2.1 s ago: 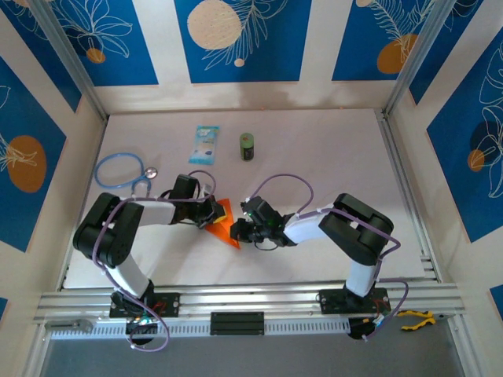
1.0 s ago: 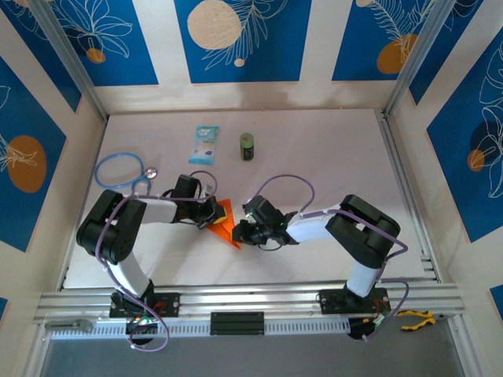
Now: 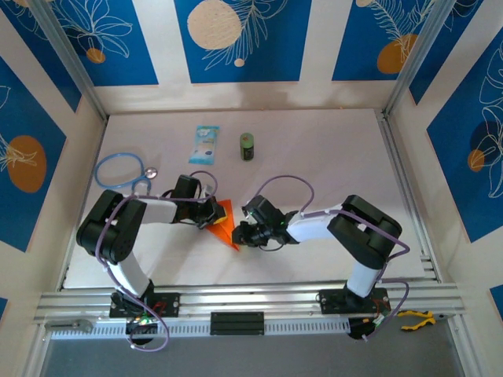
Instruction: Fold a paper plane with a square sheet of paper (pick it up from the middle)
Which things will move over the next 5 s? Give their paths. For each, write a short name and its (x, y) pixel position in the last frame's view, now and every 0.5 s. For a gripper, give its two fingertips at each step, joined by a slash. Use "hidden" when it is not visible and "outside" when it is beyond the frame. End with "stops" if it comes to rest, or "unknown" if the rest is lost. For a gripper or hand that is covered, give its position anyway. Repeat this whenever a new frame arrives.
robot's right gripper: (234, 239)/(237, 240) (232, 236)/(234, 237) (231, 241)/(232, 241) (235, 242)/(235, 242) (235, 242)/(237, 243) (238, 247)/(240, 248) (239, 249)/(240, 249) (242, 252)/(243, 252) (243, 255)/(244, 255) (243, 247)/(244, 247) (230, 239)/(230, 239)

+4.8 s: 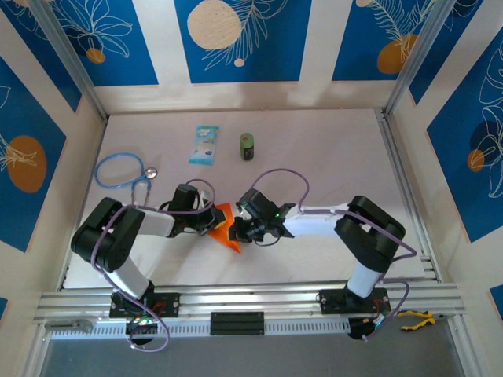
orange folded paper: (221, 225) (221, 225) (221, 225) (221, 225) (223, 224) (224, 225) (224, 225) (225, 225) (225, 225) (225, 224) (231, 223)
robot's left gripper: (226, 220)/(226, 219) (225, 220)/(226, 220) (225, 221)/(226, 221) (226, 218)/(227, 218) (230, 216)/(231, 216) (230, 217)/(230, 216) (230, 212)/(231, 212) (229, 226)/(230, 226) (225, 219)/(225, 219) (212, 206)/(212, 206) (207, 196)/(207, 195)
robot's right gripper: (231, 237)/(231, 237) (232, 245)/(232, 245) (238, 258)/(238, 258) (249, 243)/(250, 243) (240, 232)/(241, 232) (234, 233)/(234, 233) (235, 236)/(235, 236) (236, 235)/(236, 235) (237, 234)/(237, 234) (237, 234)/(237, 234) (243, 233)/(243, 233)

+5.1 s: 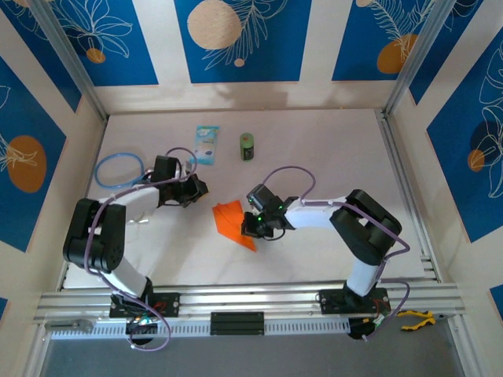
robot's left gripper: (209, 193)/(209, 192) (233, 215)/(233, 214) (229, 214)/(230, 214) (229, 214)/(229, 214) (229, 214)/(229, 214) (228, 213)/(228, 213) stops
robot's right gripper: (246, 233)/(246, 233) (246, 232)/(246, 232) (244, 228)/(244, 228) (232, 223)/(232, 223) (242, 234)/(242, 234) (253, 240)/(254, 240) (252, 243)/(252, 243) (258, 248)/(259, 248) (244, 228)/(244, 228) stops

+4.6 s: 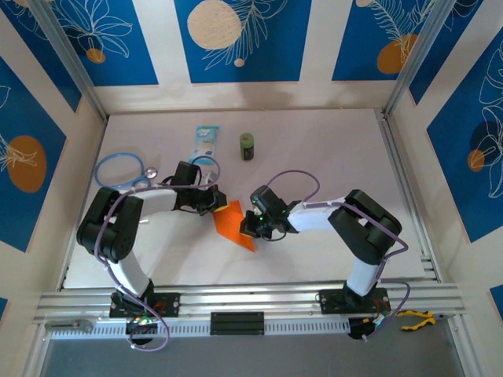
robot's left gripper: (228, 205)/(228, 205) (225, 210)/(225, 210) (212, 201)/(212, 201) (228, 205)/(228, 205) (226, 212)/(227, 212) stops
robot's right gripper: (243, 232)/(243, 232) (243, 232)/(243, 232) (244, 232)/(244, 232) (245, 233)/(245, 233) (254, 237)/(259, 238) (257, 247)/(264, 250) (256, 249)/(263, 252) (253, 247)/(258, 250) (253, 244)/(258, 247) (251, 244)/(254, 246) (252, 247)/(252, 247)

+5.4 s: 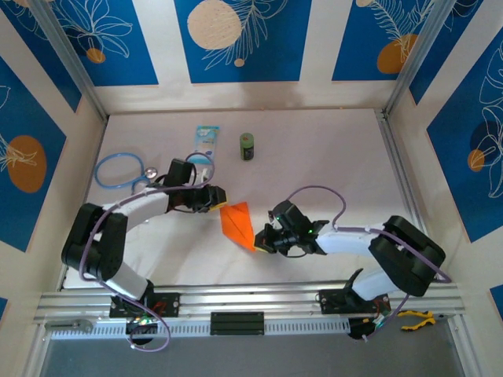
orange folded paper: (238, 225) (270, 204) (310, 194) (284, 205) (262, 214) (258, 215) (254, 220) (250, 223) stops
robot's left gripper: (222, 204)/(227, 200) (219, 196)/(225, 193) (208, 190)/(215, 188) (186, 190)/(193, 186) (188, 190)/(195, 186) (203, 194)/(206, 192) (212, 197)/(215, 195) (233, 213)/(235, 212) (237, 215)/(239, 214) (238, 219)/(240, 218) (238, 221)/(239, 220)
robot's right gripper: (255, 244)/(255, 244) (275, 226)/(275, 226) (312, 219)/(312, 219) (285, 224)/(285, 224) (255, 236)/(263, 233) (261, 223)/(262, 224) (253, 230)/(254, 231) (239, 233)/(241, 235) (250, 225)/(253, 227) (267, 225)/(271, 228) (265, 225)/(270, 228)

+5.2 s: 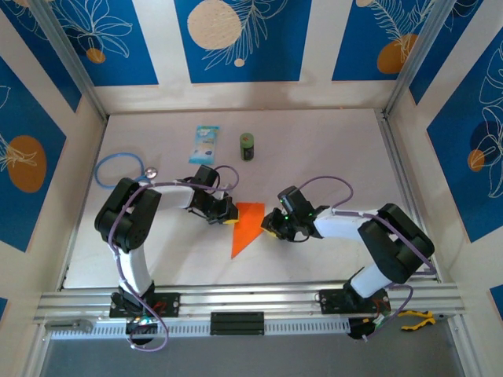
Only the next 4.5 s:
robot's right gripper: (264, 226)/(269, 230) (261, 225)/(265, 228) (258, 222)/(263, 225) (259, 221)/(262, 223) (260, 221)/(261, 222) (259, 224)/(260, 225) (257, 226)/(260, 228) (258, 224)/(261, 226) (258, 225)/(260, 226) (260, 218)/(260, 218)

